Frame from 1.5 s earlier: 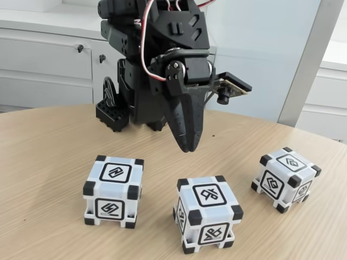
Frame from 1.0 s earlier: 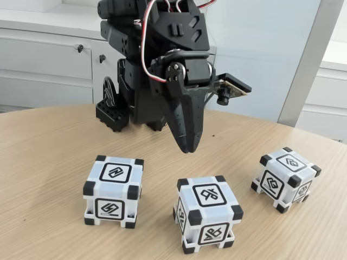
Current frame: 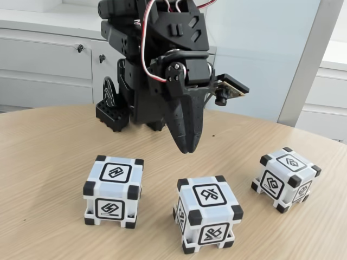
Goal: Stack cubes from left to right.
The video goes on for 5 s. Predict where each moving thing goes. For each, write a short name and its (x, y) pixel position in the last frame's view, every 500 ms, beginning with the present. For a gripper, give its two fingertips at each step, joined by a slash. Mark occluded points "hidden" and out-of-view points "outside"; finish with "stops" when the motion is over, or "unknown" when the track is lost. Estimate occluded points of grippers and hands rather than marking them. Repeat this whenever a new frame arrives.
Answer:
black robot gripper: (184, 153)/(191, 152) (201, 139)/(208, 140) (218, 125)/(226, 128) (255, 113)/(266, 117) (260, 119)/(297, 135) (267, 126)/(327, 152) (282, 140)/(344, 168) (271, 155)/(333, 197) (278, 147)/(343, 181) (269, 144)/(336, 177) (258, 149)/(319, 186)

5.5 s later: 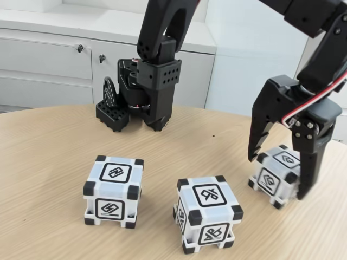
white cube with black corners and looped symbol: (282, 177) (274, 168) (321, 80) (194, 70) (111, 114) (119, 141) (118, 143) (118, 144) (117, 145) (115, 146) (116, 149)
black robot gripper: (251, 161)/(300, 198) (249, 158)/(287, 190) (289, 83)/(346, 76) (171, 73)/(177, 77) (111, 108)/(83, 128) (115, 136)/(97, 163) (115, 137)/(96, 164) (114, 139)/(96, 165) (113, 140)/(93, 165) (113, 140)/(91, 165) (114, 141)/(90, 168)

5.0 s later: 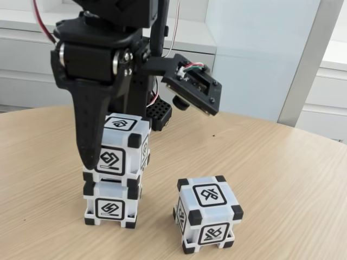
white cube with black corners and looped symbol: (116, 149) (114, 155) stops
white cube with black corners and crossed symbol: (208, 213) (208, 213) (208, 213) (208, 213) (208, 213) (208, 213) (208, 213) (208, 213) (213, 225) (214, 226) (245, 163)
black robot gripper: (114, 141)/(90, 168) (115, 141)/(71, 185) (120, 103)/(83, 115) (190, 94)/(261, 74) (208, 127)/(286, 115) (200, 152)/(236, 177) (192, 169)/(213, 219) (184, 178)/(207, 241) (194, 196)/(232, 259) (192, 194)/(210, 244) (206, 138)/(251, 153)

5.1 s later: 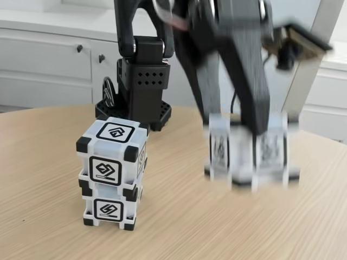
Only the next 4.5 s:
white cube with black corners and crossed symbol: (251, 150) (220, 67) (142, 80) (109, 92) (114, 93) (113, 97) (109, 104) stops
black robot gripper: (209, 127)/(259, 134) (182, 58)/(215, 40) (134, 61)/(121, 57) (114, 70)/(83, 75) (116, 72)/(90, 80) (117, 72)/(91, 80) (124, 66)/(107, 72) (138, 55)/(146, 62) outside (197, 131)/(205, 127)

